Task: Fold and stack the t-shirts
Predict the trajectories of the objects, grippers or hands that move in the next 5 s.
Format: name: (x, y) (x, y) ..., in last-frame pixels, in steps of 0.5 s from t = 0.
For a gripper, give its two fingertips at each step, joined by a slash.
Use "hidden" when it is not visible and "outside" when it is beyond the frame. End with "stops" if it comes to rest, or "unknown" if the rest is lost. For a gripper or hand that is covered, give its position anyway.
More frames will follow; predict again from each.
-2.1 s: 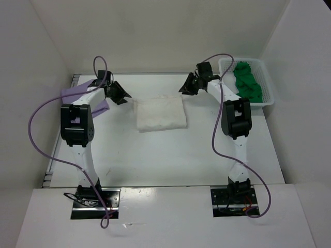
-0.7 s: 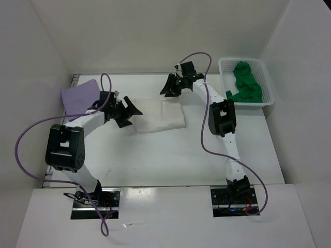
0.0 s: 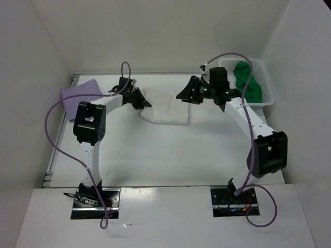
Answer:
folded white t-shirt: (165, 107) (97, 82) (84, 92) stops
green t-shirt: (247, 85) (247, 85) (247, 85) (247, 85) (247, 85) (246, 85) (238, 86) (234, 89) (232, 89) (232, 76) (197, 105)
robot's left gripper: (150, 106)/(150, 106) (87, 88)/(91, 78) (90, 114)/(96, 101) (150, 132)/(158, 127) (159, 136)/(168, 131) (161, 131)/(170, 126) (145, 110)/(153, 102) (136, 113)/(143, 104) (138, 127)/(146, 119) (140, 125)/(148, 116) (123, 113)/(129, 103)
robot's right gripper: (177, 96)/(182, 99) (190, 99)/(194, 102) (195, 94)/(195, 94) (237, 74)/(244, 80) (235, 90)/(244, 95) (239, 87)/(239, 87) (238, 29)/(238, 29) (236, 50)/(243, 55) (242, 91)/(245, 93) (239, 42)/(239, 42) (207, 35)/(207, 35)

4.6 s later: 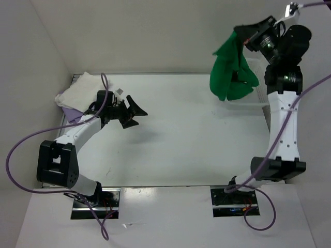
green t-shirt: (232, 70) (189, 112) (174, 129) (172, 131) (172, 131) (173, 131) (172, 128) (153, 117) (116, 114) (106, 116) (130, 112)
robot's left gripper: (139, 123)/(147, 114) (121, 113)/(127, 102) (128, 131)/(138, 123) (135, 140)/(142, 134) (144, 160)/(153, 157) (156, 163)/(160, 161) (154, 155)/(154, 155) (116, 86)/(116, 86) (107, 74)/(107, 74) (126, 92)/(126, 92) (139, 56)/(139, 56)
robot's right gripper: (236, 28)/(236, 28) (198, 43)/(198, 43) (191, 89)/(195, 91) (159, 135)/(161, 135) (162, 145)/(168, 144) (168, 143)/(168, 143) (167, 107)/(167, 107) (213, 40)/(213, 40) (194, 63)/(194, 63) (153, 130)/(160, 132) (155, 106)/(165, 105)

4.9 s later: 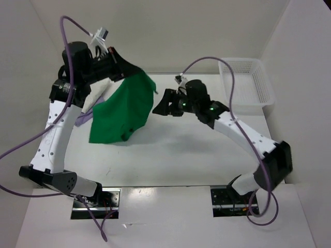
green t-shirt: (123, 110) (157, 118) (178, 125) (178, 125) (179, 120) (180, 118) (190, 121) (197, 122) (199, 117) (196, 112) (173, 85)
robot's left gripper: (140, 68)/(140, 68) (168, 62)/(168, 62) (177, 76)/(186, 70) (122, 50)/(132, 43) (45, 25)/(60, 20) (69, 90)/(86, 83) (129, 130)/(141, 122) (166, 133)/(173, 130) (174, 137)/(180, 134) (176, 133)/(176, 133) (121, 63)/(121, 63)
robot's right gripper: (153, 111)/(162, 112) (170, 115)/(177, 116) (182, 145)/(191, 150) (185, 146)/(193, 152) (192, 138)/(192, 138) (191, 127)/(191, 127) (203, 108)/(203, 108) (209, 101)/(209, 101) (212, 84)/(212, 84) (210, 80)/(210, 80) (208, 46)/(208, 46)

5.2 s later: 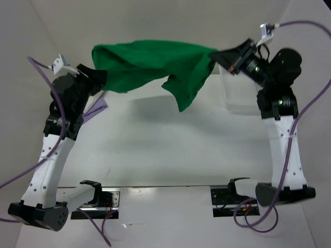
green t-shirt: (158, 67) (169, 128) (170, 129) (170, 129) (169, 129) (165, 125) (163, 123) (163, 123) (162, 123) (157, 124) (154, 125)
robot's left gripper: (101, 76)/(107, 71) (103, 128)/(114, 117) (109, 135)/(114, 128) (114, 128)/(119, 118) (121, 119)/(121, 119) (114, 94)/(114, 94) (113, 145)/(119, 135) (105, 132)/(107, 127) (108, 125)/(108, 125) (93, 131)/(93, 131) (102, 135)/(102, 135)
robot's right gripper: (209, 53)/(209, 53) (202, 135)/(202, 135) (204, 132)/(204, 132) (204, 131)/(204, 131) (203, 131)/(203, 131) (203, 131)/(203, 131) (204, 130)/(204, 130) (203, 129)/(203, 129) (203, 127)/(203, 127) (204, 122)/(207, 125) (201, 141)/(201, 141)

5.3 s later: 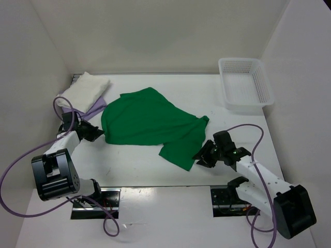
green t-shirt: (155, 125) (155, 125) (155, 125) (170, 109) (168, 75) (159, 102) (156, 71) (164, 57) (163, 94) (162, 116) (162, 110)
robot's left gripper: (103, 132)/(103, 132) (104, 131)/(104, 131) (107, 130)/(107, 130) (114, 79)/(114, 79) (52, 21)/(52, 21) (82, 58)/(82, 58) (79, 35)/(79, 35) (85, 61)/(85, 61) (101, 135)/(101, 135) (102, 136)/(102, 136) (102, 122)/(102, 122)
robot's right gripper: (192, 158)/(196, 162) (188, 169)/(192, 172) (188, 167)/(188, 167) (203, 83)/(203, 83) (265, 11)/(265, 11) (217, 26)/(217, 26) (223, 16)/(223, 16) (227, 57)/(227, 57) (215, 132)/(215, 132) (213, 136)/(213, 136) (213, 111)/(213, 111)

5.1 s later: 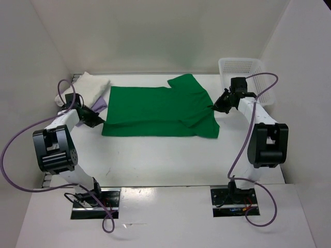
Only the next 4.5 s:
green t-shirt: (162, 109) (162, 108) (162, 107) (162, 107) (162, 107) (162, 107) (162, 107) (162, 107) (163, 110) (164, 117)
robot's left gripper: (103, 121)/(103, 121) (103, 121)/(105, 117) (102, 131)/(105, 125) (108, 135)/(109, 134) (108, 134)/(108, 134) (107, 131)/(107, 131) (108, 132)/(108, 132) (108, 132)/(108, 132) (109, 133)/(109, 133) (107, 145)/(107, 145)
robot's right gripper: (213, 108)/(213, 108) (210, 100)/(211, 101) (214, 113)/(214, 113) (214, 125)/(218, 128) (215, 127)/(216, 128) (216, 121)/(216, 121) (215, 120)/(217, 122) (219, 122)/(219, 122) (216, 129)/(216, 129) (217, 139)/(217, 139)

